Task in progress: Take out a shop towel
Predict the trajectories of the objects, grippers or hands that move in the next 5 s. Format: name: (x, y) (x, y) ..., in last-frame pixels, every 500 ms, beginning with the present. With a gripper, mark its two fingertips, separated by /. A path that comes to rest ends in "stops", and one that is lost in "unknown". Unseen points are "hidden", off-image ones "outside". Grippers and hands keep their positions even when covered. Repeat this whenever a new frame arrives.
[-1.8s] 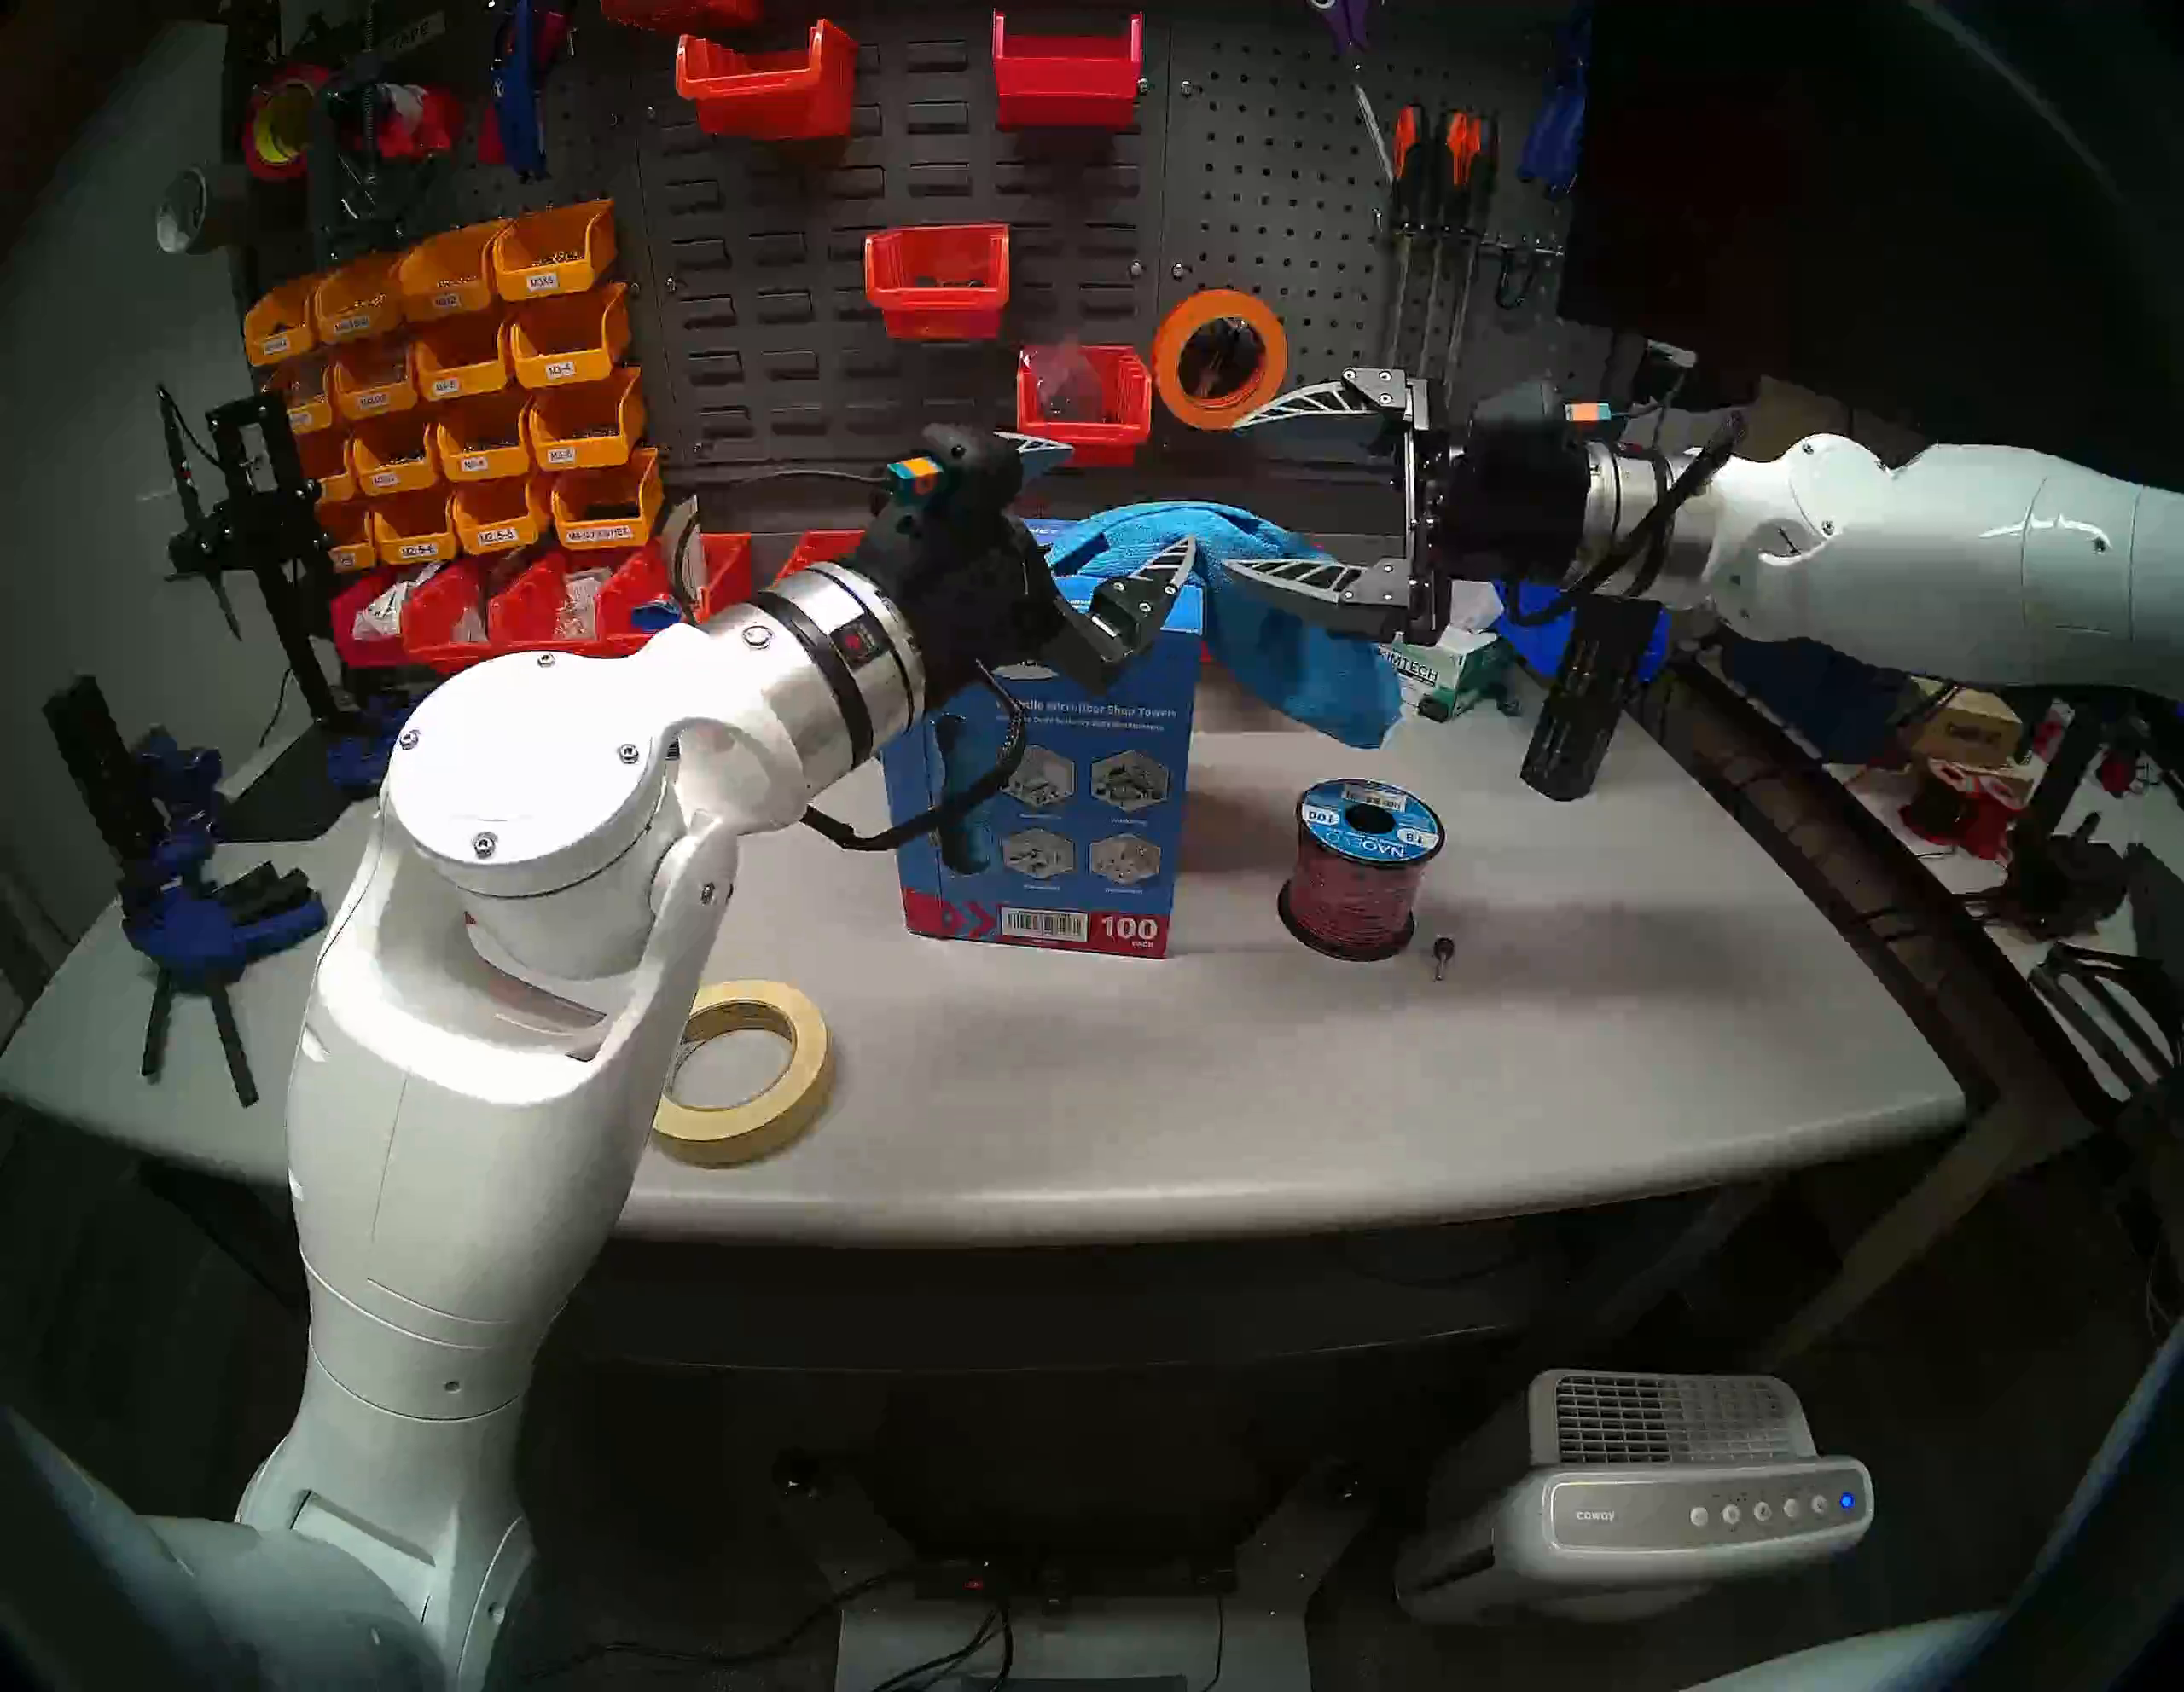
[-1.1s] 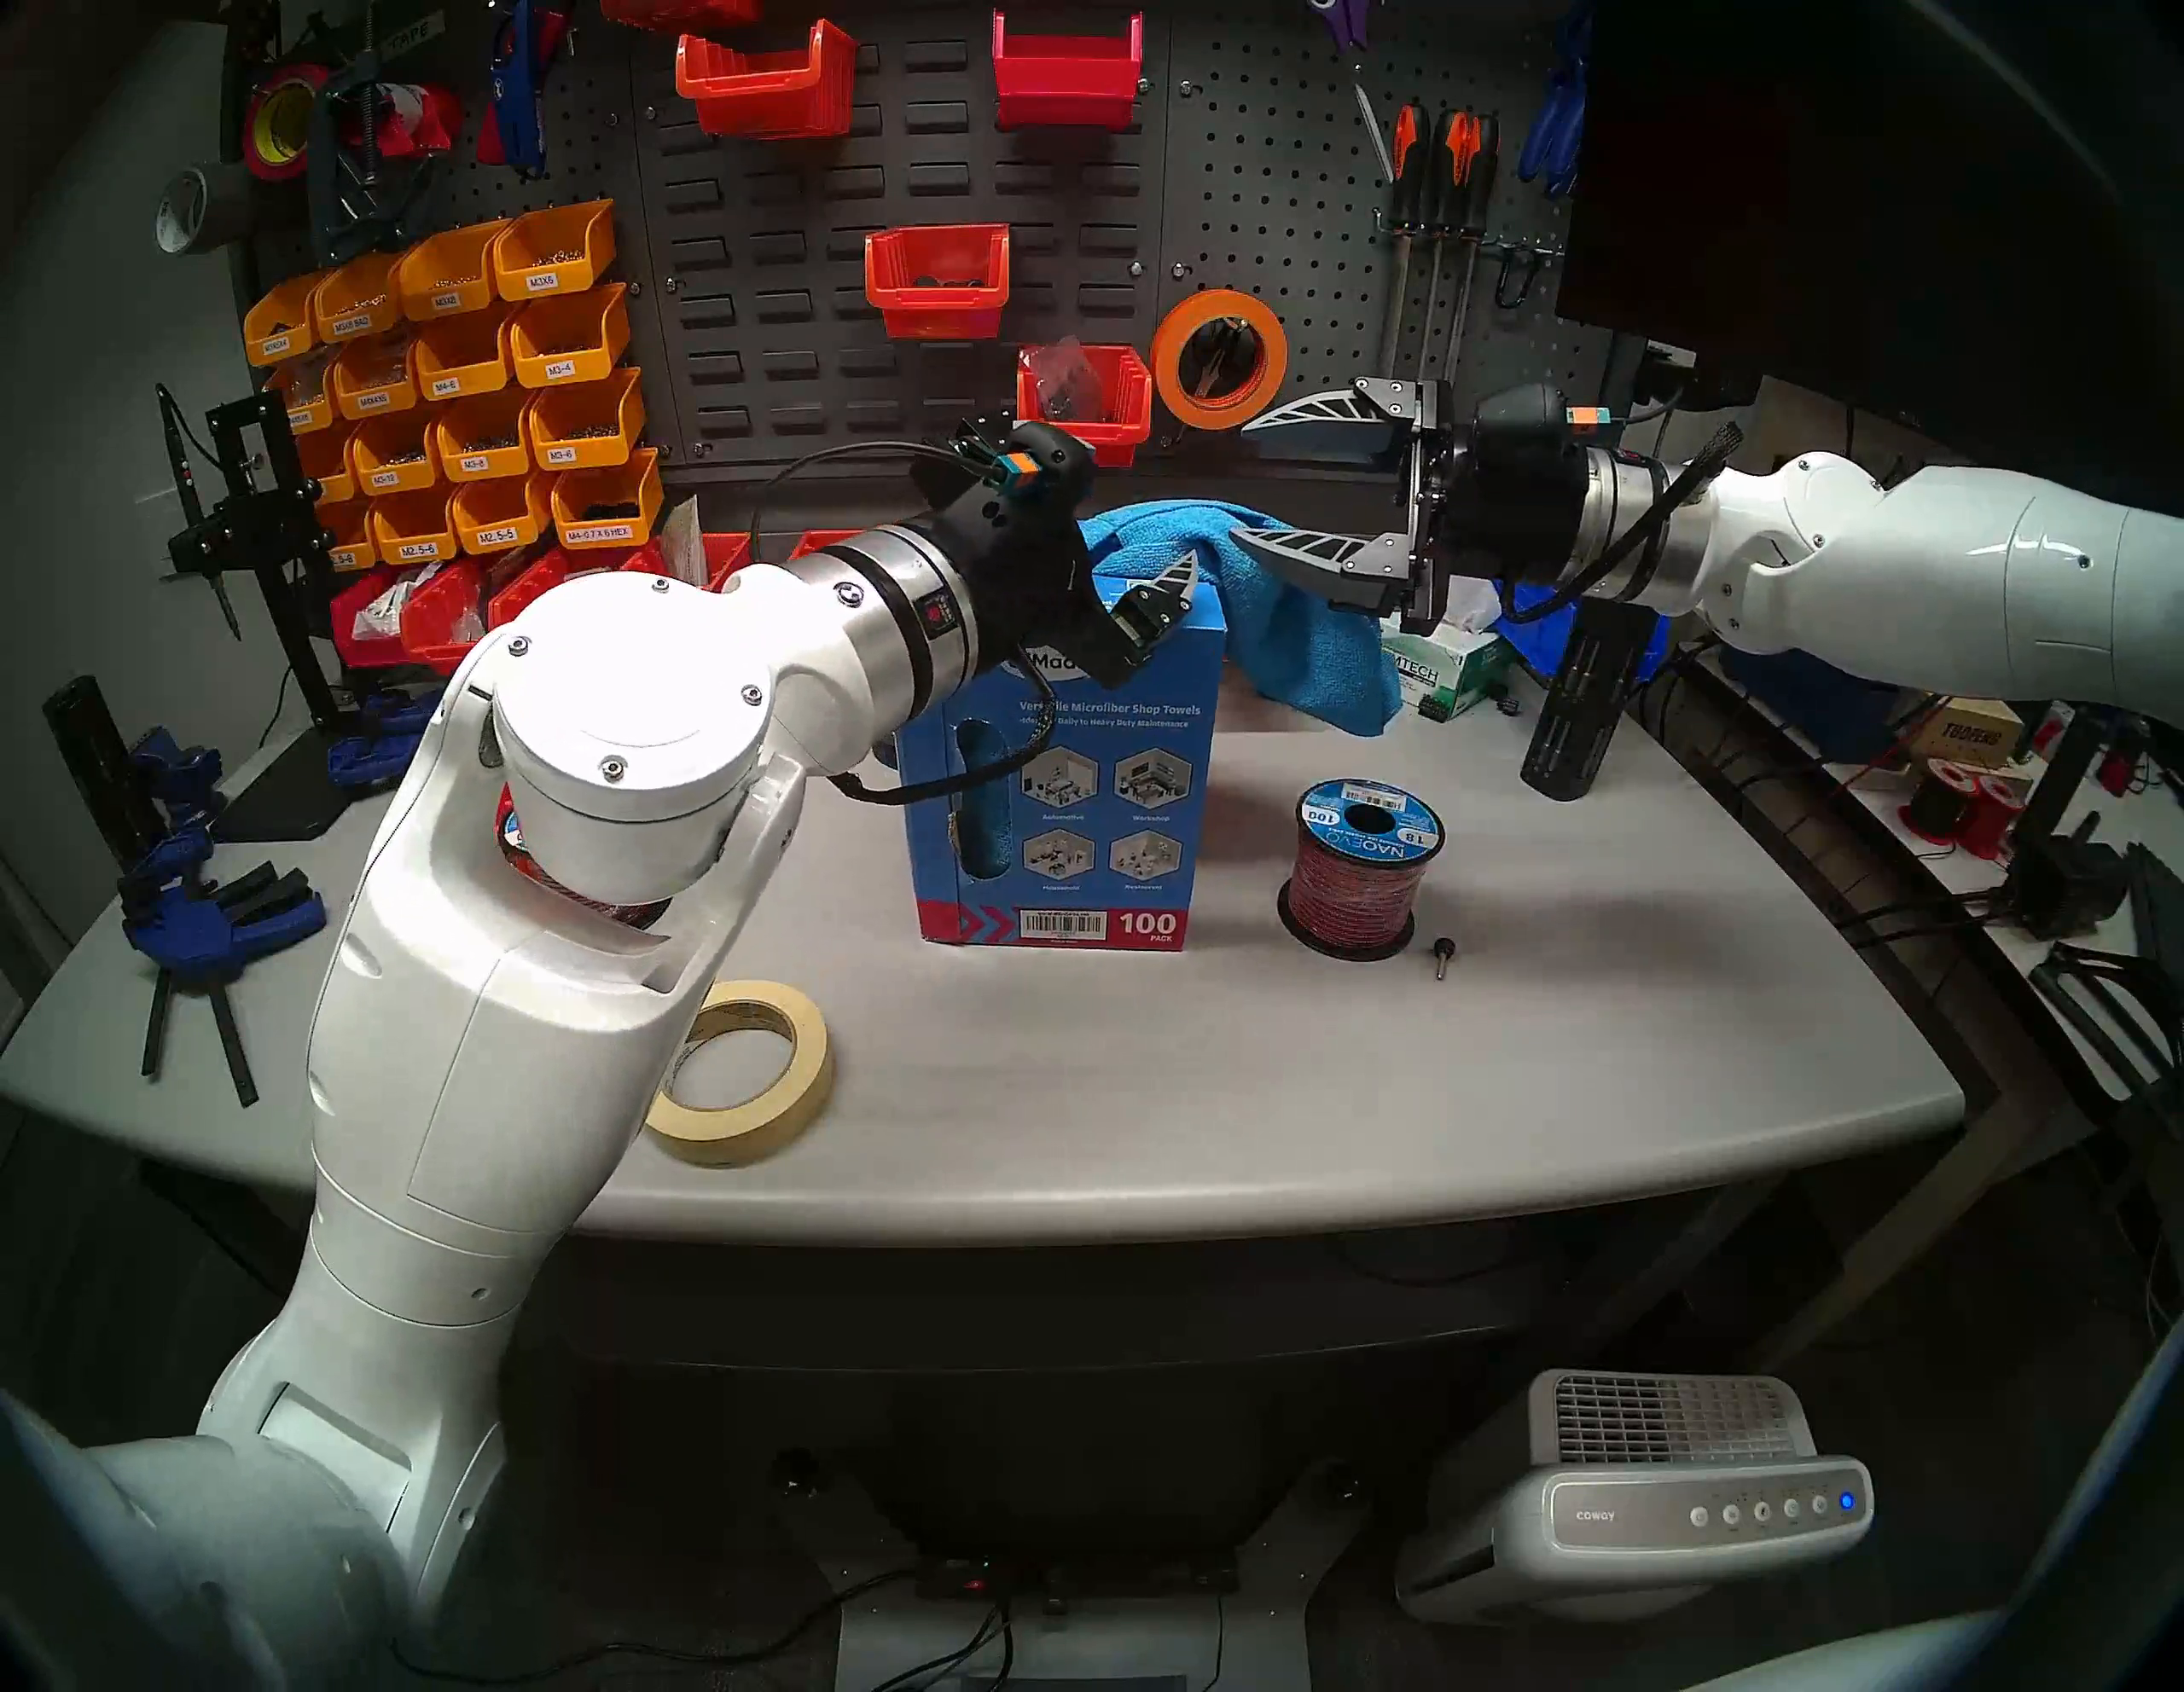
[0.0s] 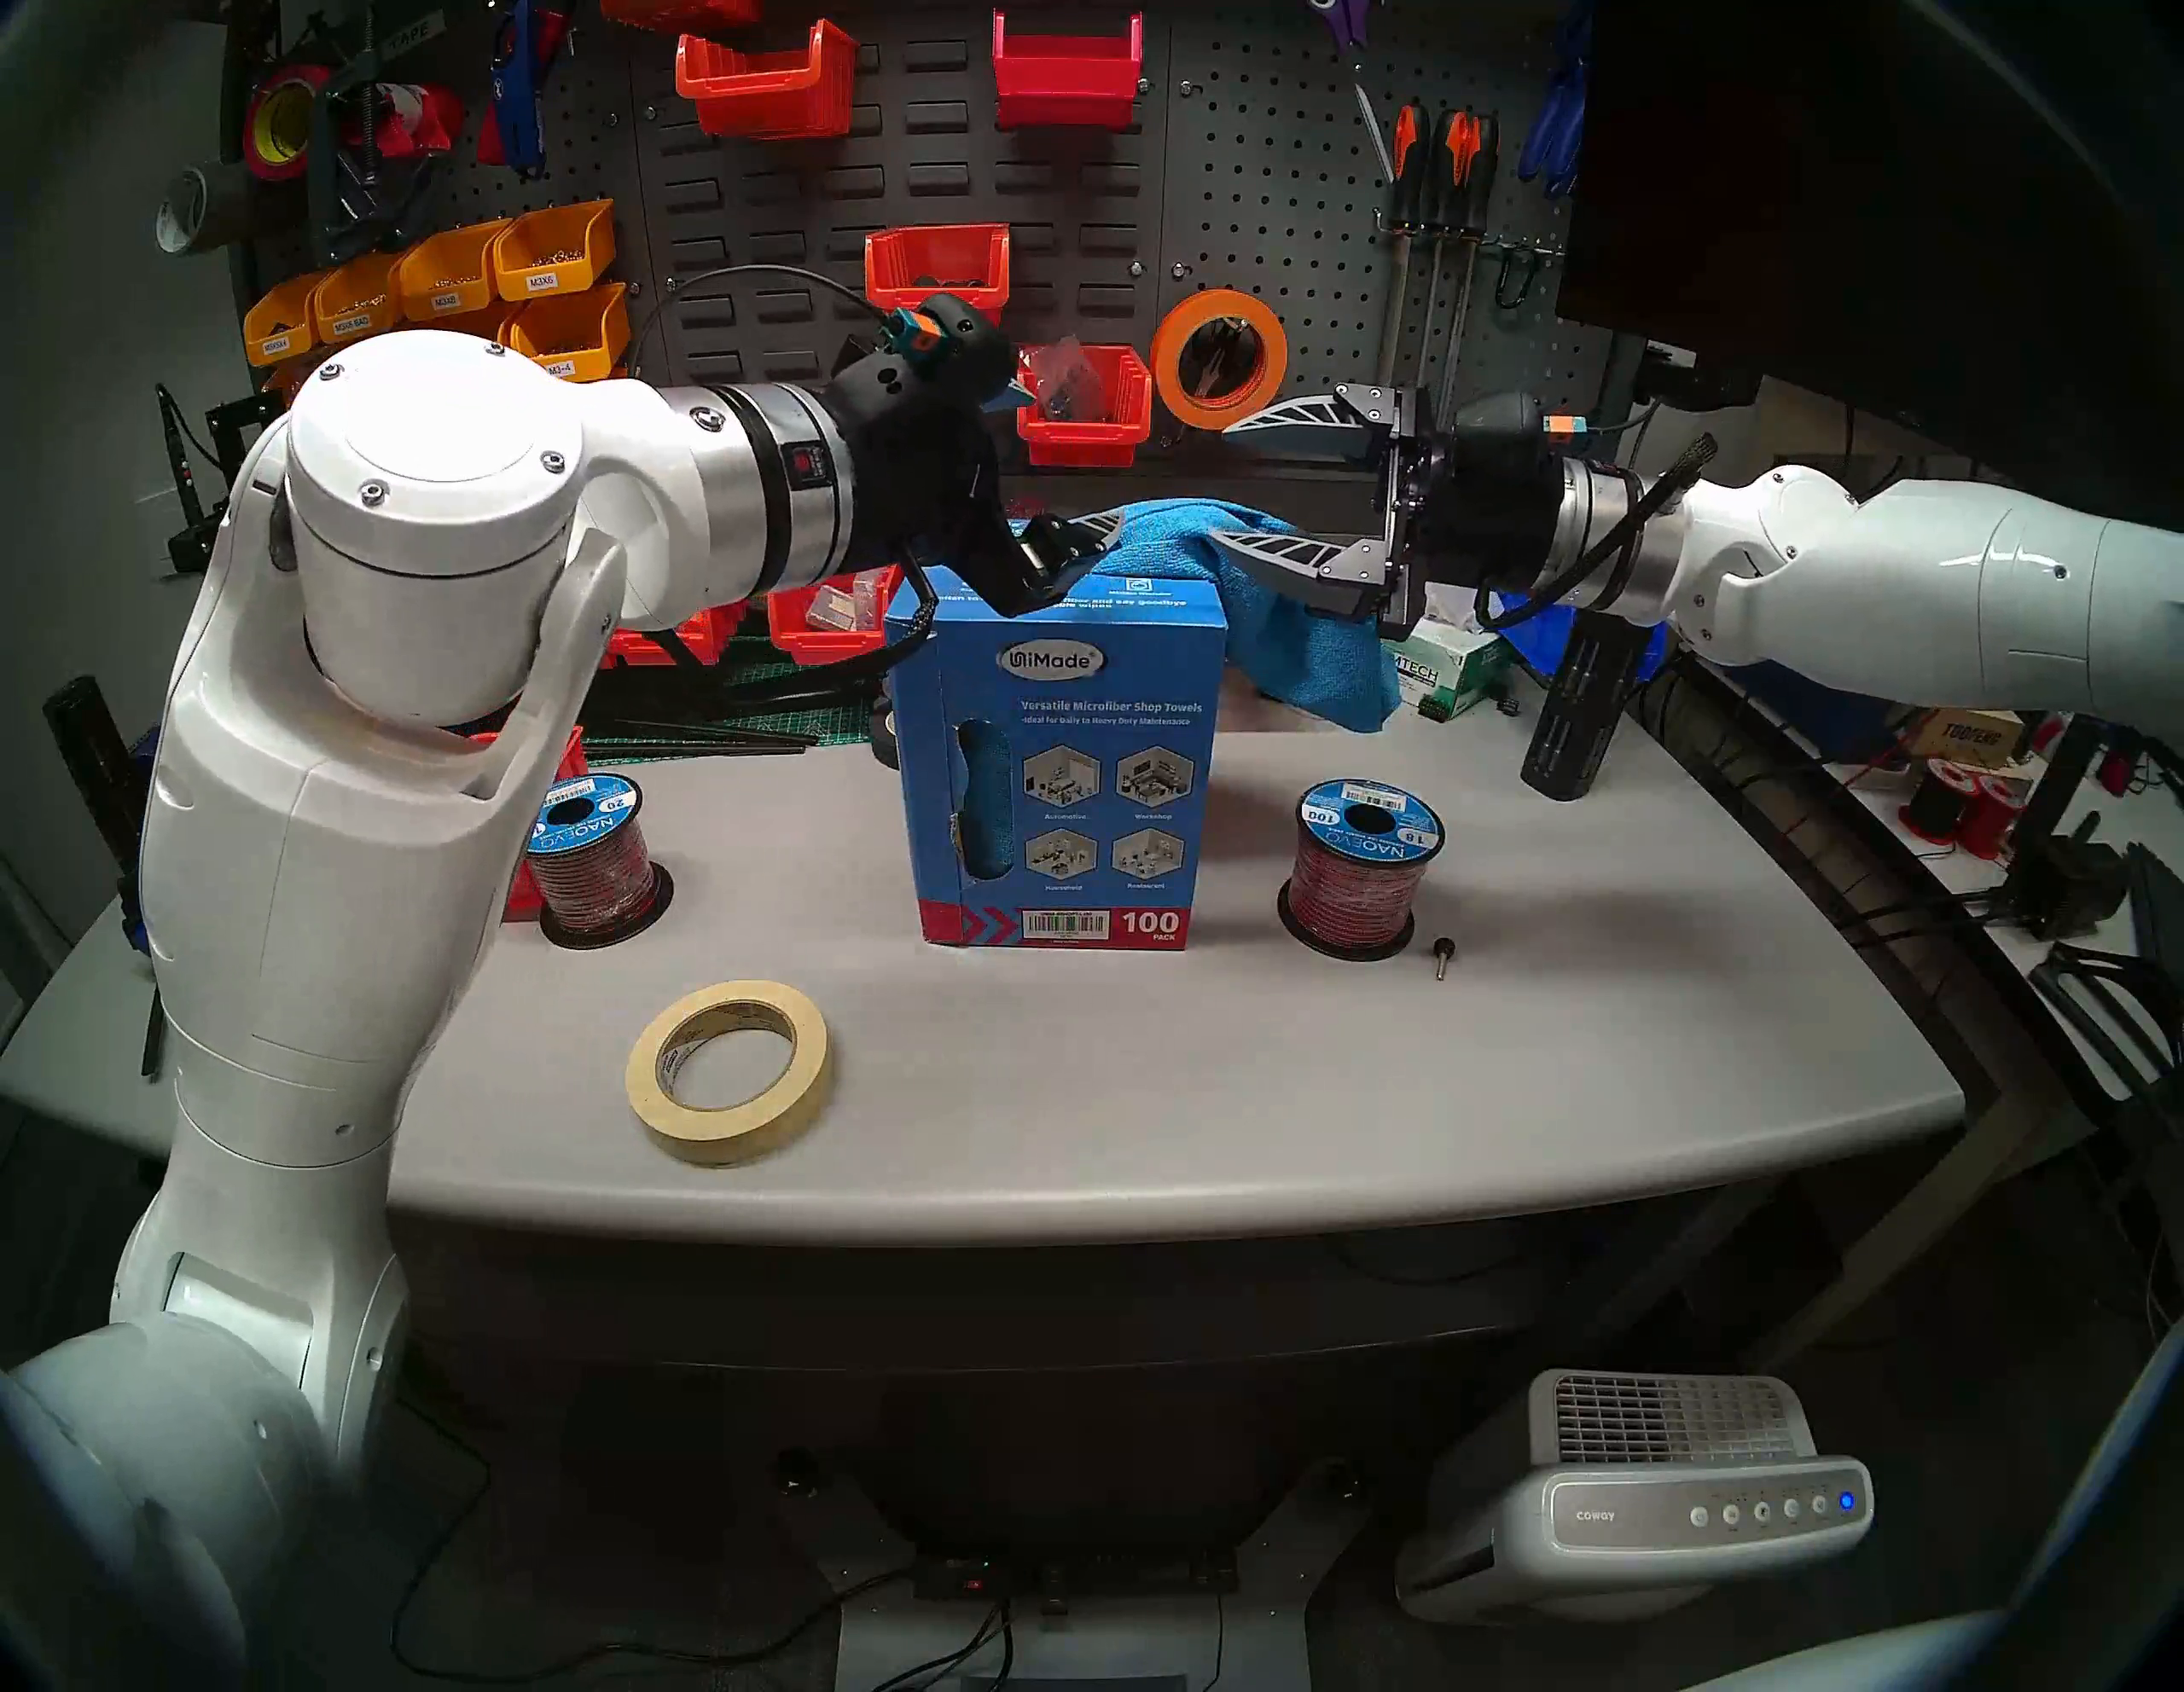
blue shop towel: (1256, 607) (1249, 604) (1242, 600) (1235, 597) (1237, 596) (1246, 610) (1253, 589) (1252, 536) (1236, 496) (1223, 488) (1219, 484)
robot's left gripper: (989, 398)/(1076, 521) (1016, 435)/(1078, 573) (1019, 453)/(1067, 593) (1021, 452)/(1063, 593) (1034, 461)/(1071, 602) (1045, 461)/(1078, 601) (1058, 461)/(1088, 602) (1069, 461)/(1098, 604) (1079, 455)/(1108, 598) (1008, 380)/(1069, 506) (943, 341)/(1023, 455)
robot's right gripper: (1305, 452)/(1295, 551) (1303, 475)/(1294, 563) (1292, 489)/(1285, 573) (1270, 528)/(1269, 548) (1268, 482)/(1264, 590) (1264, 527)/(1263, 560) (1248, 491)/(1248, 494) (1229, 423)/(1229, 426) (1218, 360)/(1218, 363) stops

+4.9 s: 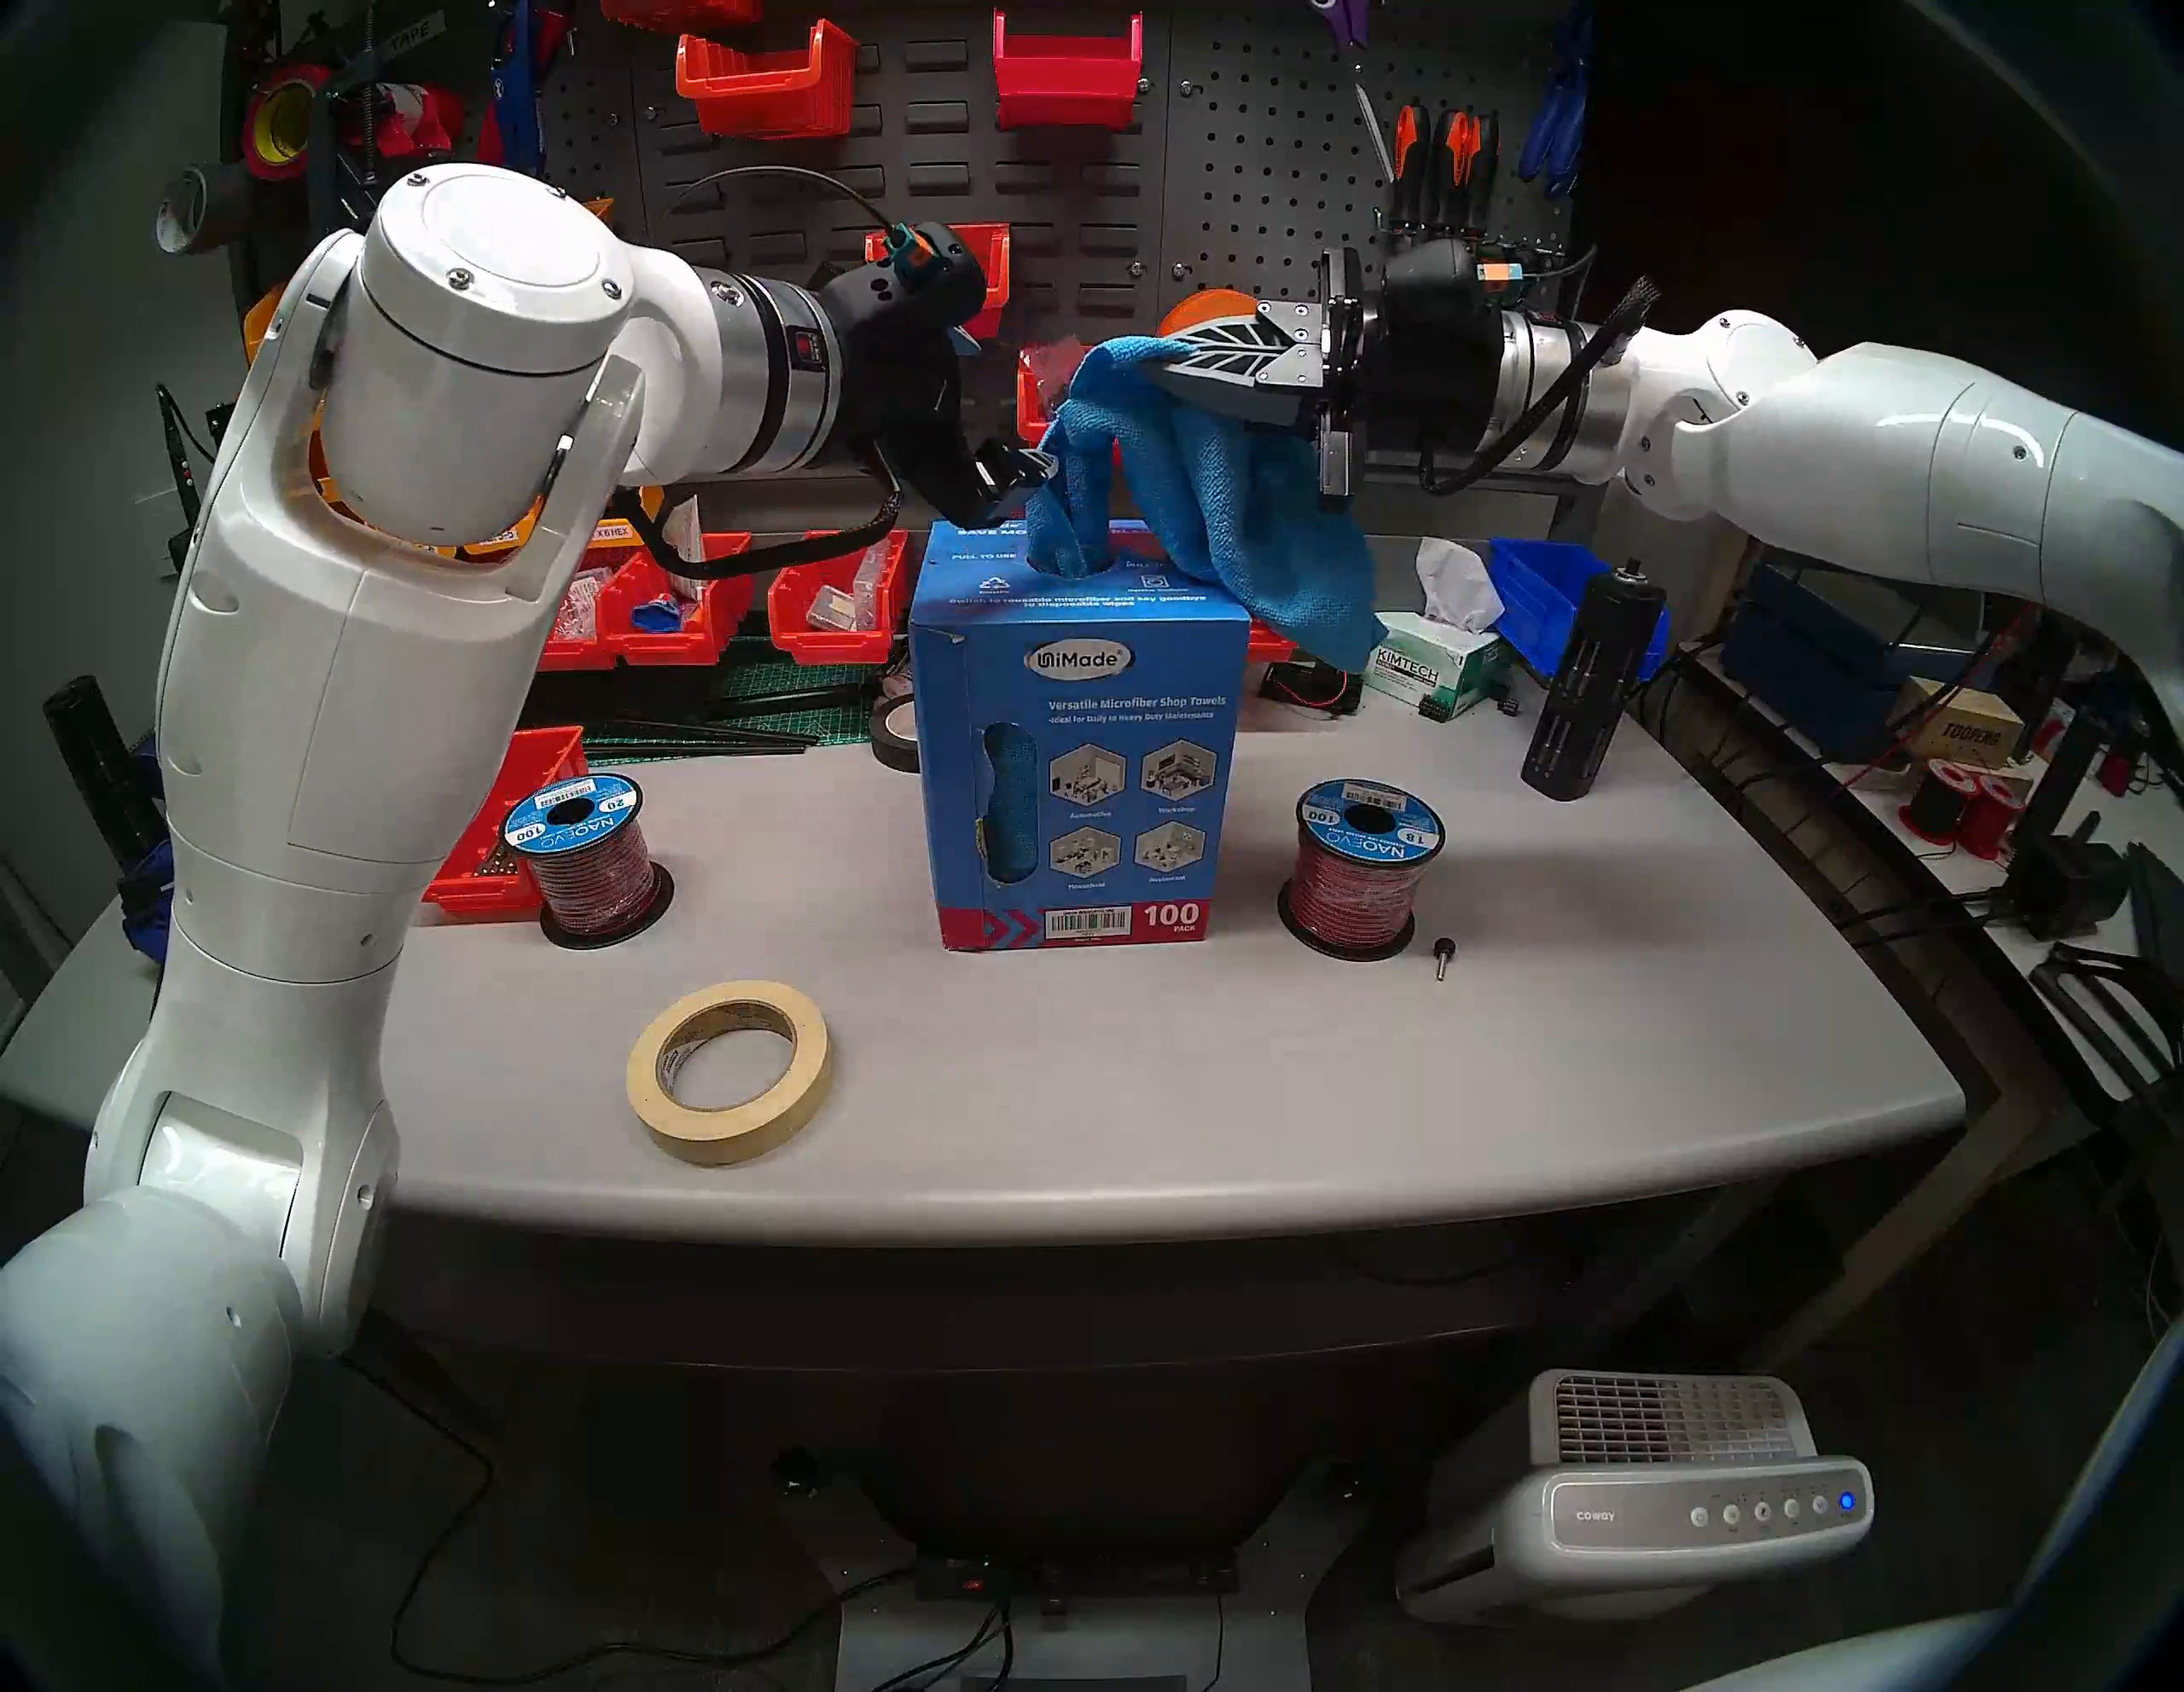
blue shop towel: (1218, 484) (1221, 484) (1237, 495) (1250, 508) (1225, 495) (1214, 448) (1229, 403) (1244, 357) (1256, 321) (1239, 564) (1230, 605)
robot's left gripper: (941, 334)/(1020, 450) (979, 377)/(1063, 485) (1049, 412)/(1137, 513) (1140, 500)/(1178, 538) (1123, 498)/(1126, 501) (1100, 486)/(1104, 489) (1106, 473)/(1110, 476) (1102, 508)/(1106, 511) (1107, 497)/(1111, 501) (1102, 497)/(1106, 500) (1083, 464)/(1087, 467)
robot's right gripper: (1232, 369)/(1232, 372) (1231, 371)/(1230, 374) (1226, 374)/(1226, 377) (1234, 383)/(1234, 387) (1231, 368)/(1231, 371) (1245, 304)/(1245, 308) (1272, 251)/(1271, 254) (1319, 94)/(1319, 97) (1337, 51)/(1336, 54) (1360, 5)/(1327, 125) (1341, 146)/(1311, 271)

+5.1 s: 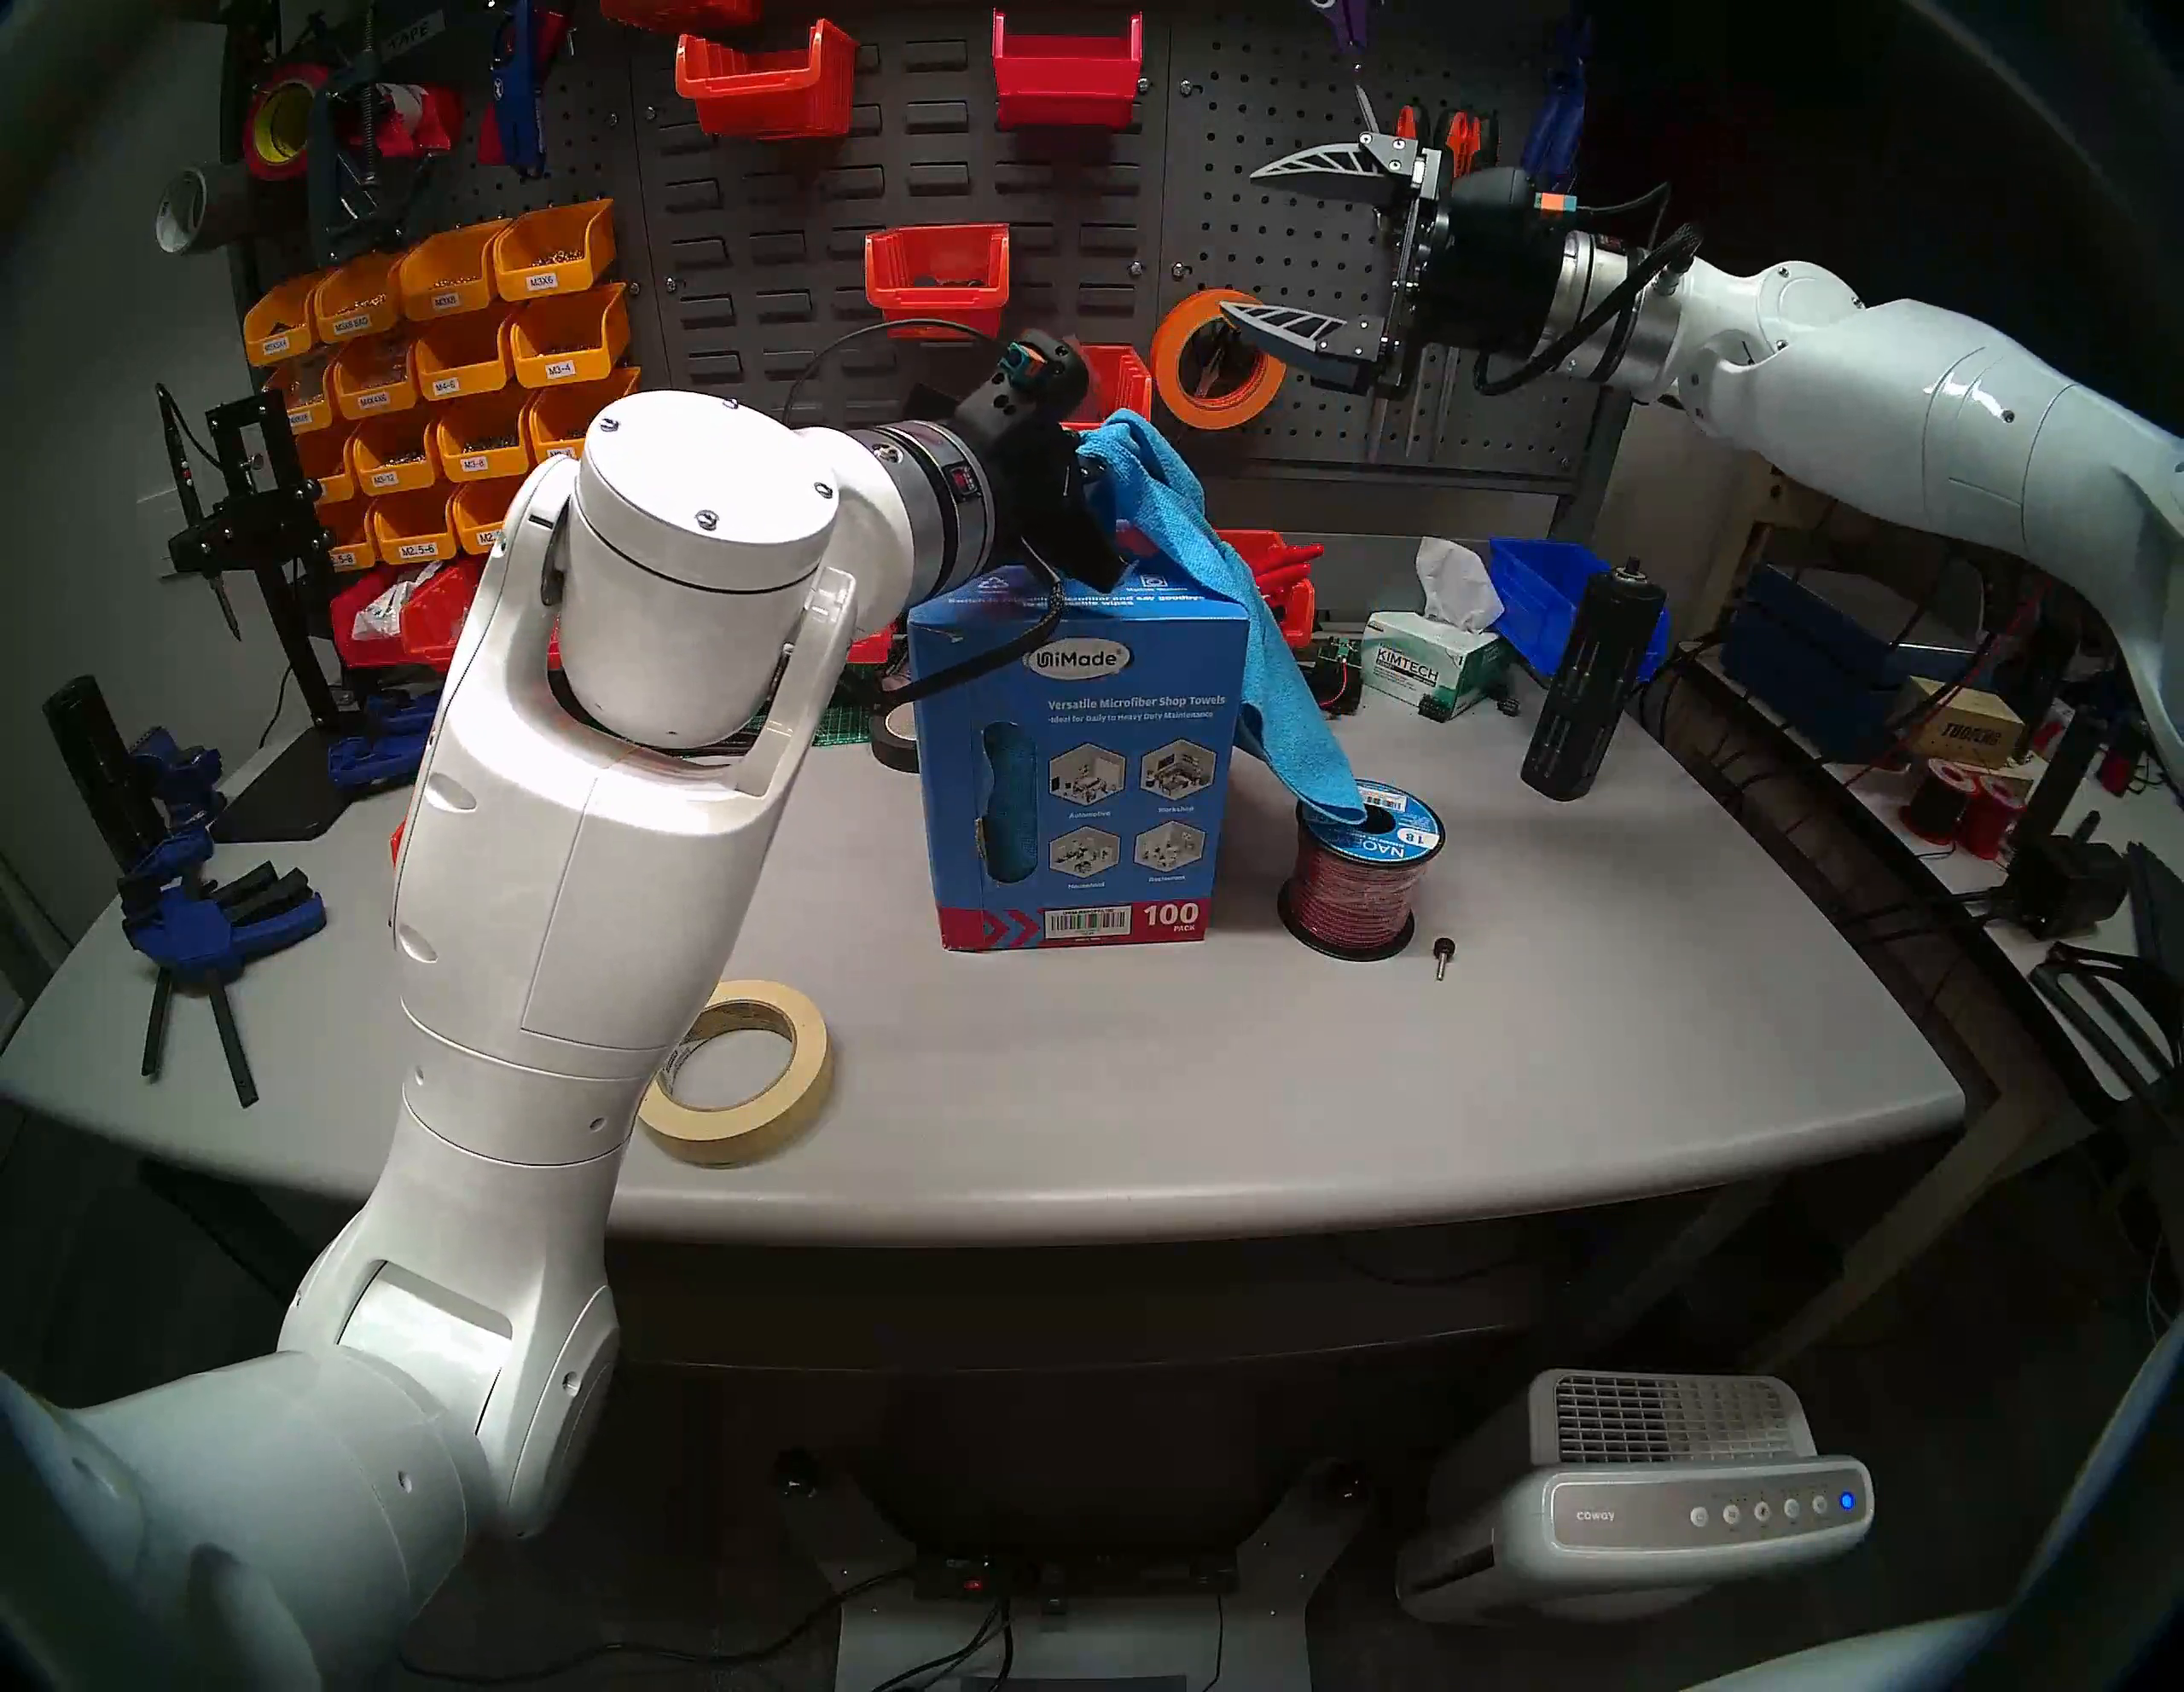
blue shop towel: (1228, 600) (1173, 524) (1142, 491) (1146, 506) (1144, 514) (1143, 513) (1141, 516) (1139, 517) (1137, 511) stops
robot's left gripper: (1078, 450)/(1082, 454) (1012, 340)/(1016, 343) (985, 344)/(989, 347) (990, 374)/(994, 377) (987, 383)/(991, 386) (980, 384)/(984, 387) (976, 389)/(980, 392) (976, 396)/(980, 399) (950, 395)/(955, 398) (937, 398)/(941, 401) (925, 405)/(929, 407)
robot's right gripper: (1332, 206)/(1306, 330) (1349, 271)/(1326, 391) (1332, 340)/(1319, 461) (1279, 411)/(1287, 534) (1262, 441)/(1288, 557) (1258, 472)/(1281, 537) (1260, 419)/(1302, 515) (1232, 378)/(1291, 477) (1249, 396)/(1315, 485) (1249, 396)/(1314, 480) (1244, 426)/(1307, 507)

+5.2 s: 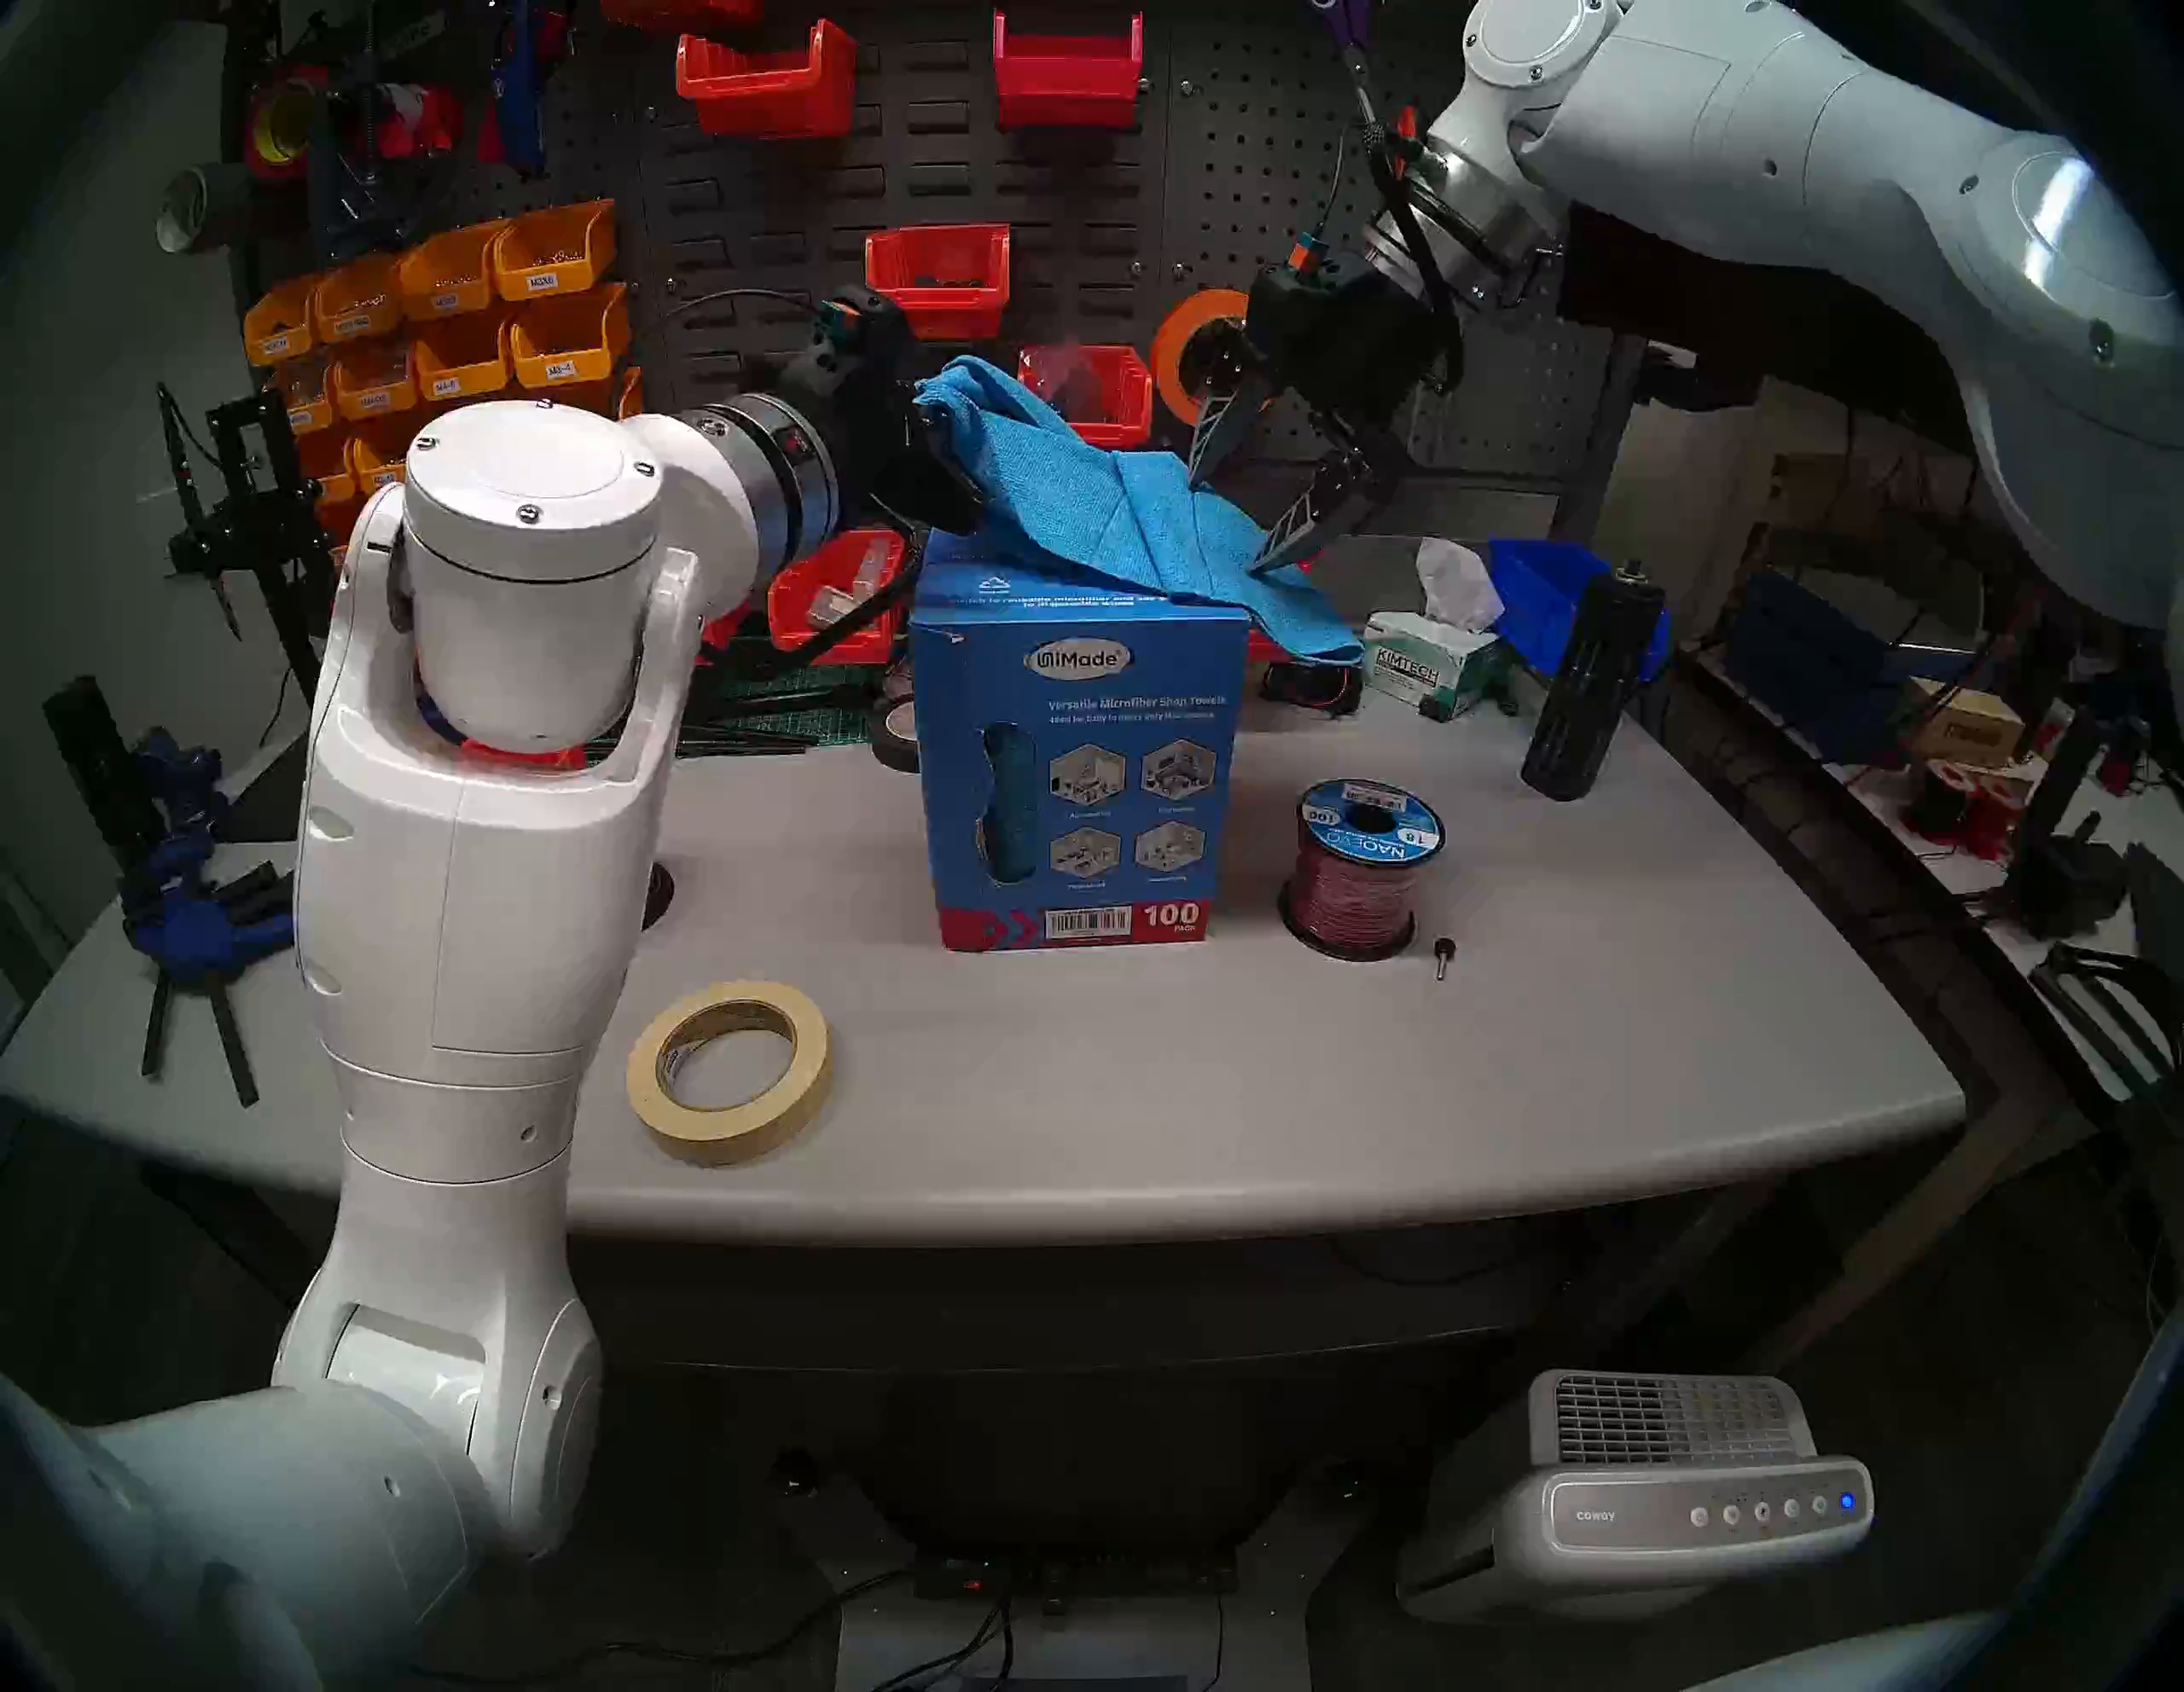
blue shop towel: (1119, 505) (1136, 503) (1153, 502) (1194, 430) (1187, 399) (1174, 383) (1157, 398) (1148, 438) (1152, 443) (1153, 441) (1149, 404)
robot's left gripper: (922, 409)/(927, 411) (921, 416)/(925, 419) (955, 453)/(959, 456) (1029, 499)/(1032, 502) (987, 440)/(1088, 519) (900, 325)/(1013, 417) (891, 342)/(996, 453) (928, 490)/(1005, 615) (911, 526)/(974, 667) (906, 419)/(977, 581) (989, 426)/(1060, 589)
robot's right gripper: (1244, 439)/(1306, 519) (1268, 472)/(1284, 494) (1284, 369)/(1285, 371) (1314, 200)/(1315, 203) (1320, 137)/(1321, 140) (1323, 121)/(1324, 124) (1318, 124)/(1319, 126) (1326, 123)/(1327, 126) (1338, 126)/(1338, 129) (1336, 132)/(1336, 135) (1300, 91)/(1300, 94)

